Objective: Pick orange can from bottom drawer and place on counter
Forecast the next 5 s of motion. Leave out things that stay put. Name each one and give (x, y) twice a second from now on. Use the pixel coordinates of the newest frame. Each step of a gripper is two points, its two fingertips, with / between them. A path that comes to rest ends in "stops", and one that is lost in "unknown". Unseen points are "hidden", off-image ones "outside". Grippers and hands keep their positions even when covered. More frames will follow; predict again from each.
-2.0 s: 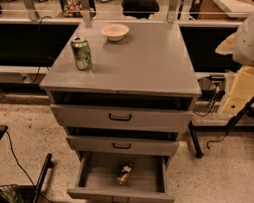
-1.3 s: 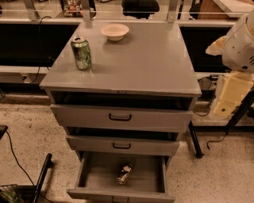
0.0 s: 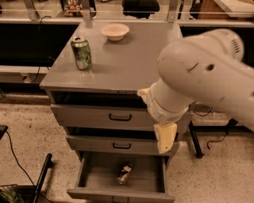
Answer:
robot gripper: (137, 93)/(163, 153) (128, 104)/(156, 157) (122, 108)/(153, 157) (111, 127)/(146, 168) (104, 138)/(143, 171) (107, 146)/(145, 175) (113, 155)/(151, 178) (113, 159)/(147, 179) (115, 159)/(145, 180) (115, 162)/(145, 181) (115, 165)/(144, 184)

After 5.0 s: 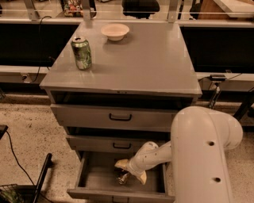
robot gripper: (115, 165)/(144, 184) (115, 166)/(143, 184) (115, 167)/(142, 184) (115, 169)/(139, 184) (116, 171)/(135, 183) (116, 171)/(133, 182) (118, 173)/(130, 180) (118, 173)/(130, 181) (118, 174)/(131, 181) (121, 173)/(131, 180) (122, 169)/(129, 176)

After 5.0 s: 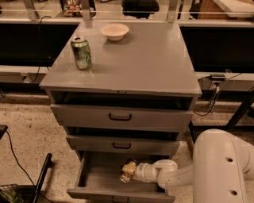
orange can: (128, 171) (128, 169) (127, 166) (125, 166) (119, 165) (113, 160) (106, 148) (105, 135) (103, 123) (110, 107) (130, 86)
robot gripper: (122, 169)/(129, 176) (122, 167)/(128, 174) (122, 165)/(127, 172) (119, 165)/(124, 170) (113, 167)/(117, 168) (107, 163)/(111, 163) (98, 152)/(102, 152) (95, 139)/(99, 141) (93, 126)/(97, 129) (99, 110)/(103, 114) (121, 85)/(126, 94)

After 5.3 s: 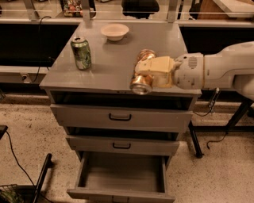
orange can: (144, 72) (152, 68) (154, 67) (159, 61) (164, 58) (168, 58) (169, 58) (167, 58) (166, 59) (165, 59) (157, 62)
robot gripper: (135, 69)/(141, 81) (144, 64)/(150, 78) (146, 63)/(152, 77) (151, 55)/(159, 73) (155, 49)/(167, 69) (160, 49)/(172, 68) (161, 49)/(172, 68) (159, 50)/(171, 68) (159, 50)/(171, 68) (158, 47)/(172, 68) (154, 39)/(175, 72)

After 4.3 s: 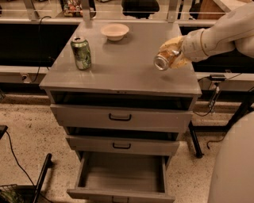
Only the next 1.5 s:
orange can: (167, 58) (160, 61) (147, 59) (133, 56)
robot gripper: (159, 50)/(171, 67) (156, 42)/(174, 71) (158, 30)/(178, 70) (162, 17)/(182, 66)

